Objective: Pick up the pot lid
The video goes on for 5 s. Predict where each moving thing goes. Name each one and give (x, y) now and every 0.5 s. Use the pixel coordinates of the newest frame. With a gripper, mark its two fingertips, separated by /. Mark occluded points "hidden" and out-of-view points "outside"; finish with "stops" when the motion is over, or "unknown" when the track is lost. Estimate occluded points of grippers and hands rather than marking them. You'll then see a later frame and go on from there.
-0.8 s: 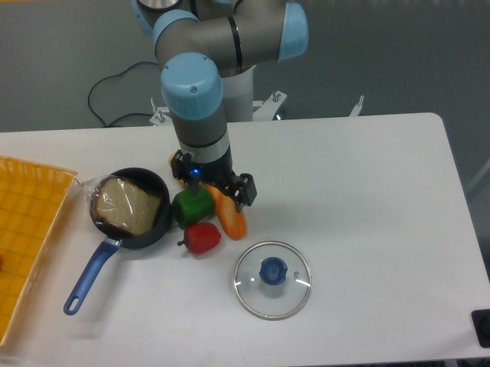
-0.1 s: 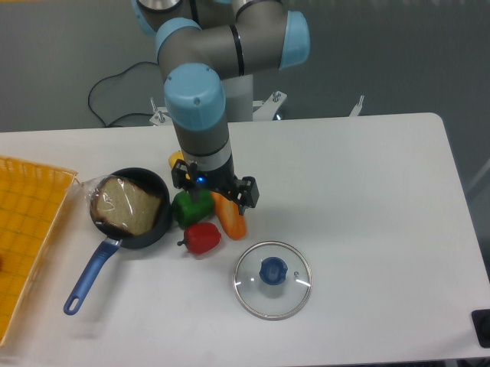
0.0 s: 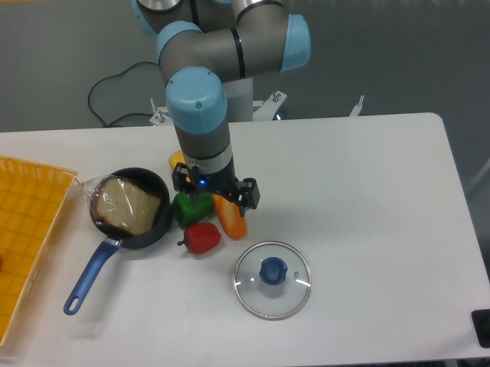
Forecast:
gripper: (242, 213)/(198, 203) (248, 223)/(200, 221) (249, 240)/(203, 238) (254, 250)/(208, 248) (274, 256)/(230, 256) (280, 266)/(237, 261) (301, 267)/(259, 261) (302, 271)/(260, 263) (301, 273)/(260, 265) (295, 277)/(255, 267) (293, 278)/(254, 268)

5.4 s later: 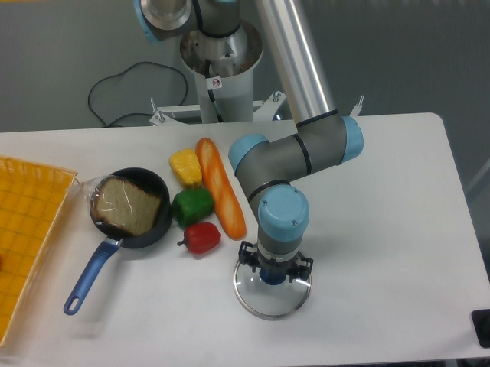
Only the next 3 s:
glass pot lid with blue knob: (273, 280) (273, 280) (273, 280) (273, 279) (275, 274) (272, 258) (270, 244)
gripper: (290, 278)/(256, 269) (288, 279)/(258, 271) (283, 279)/(262, 273) (280, 278)/(266, 274) (282, 271)/(272, 269) (275, 252)/(266, 248) (273, 238)/(264, 233)

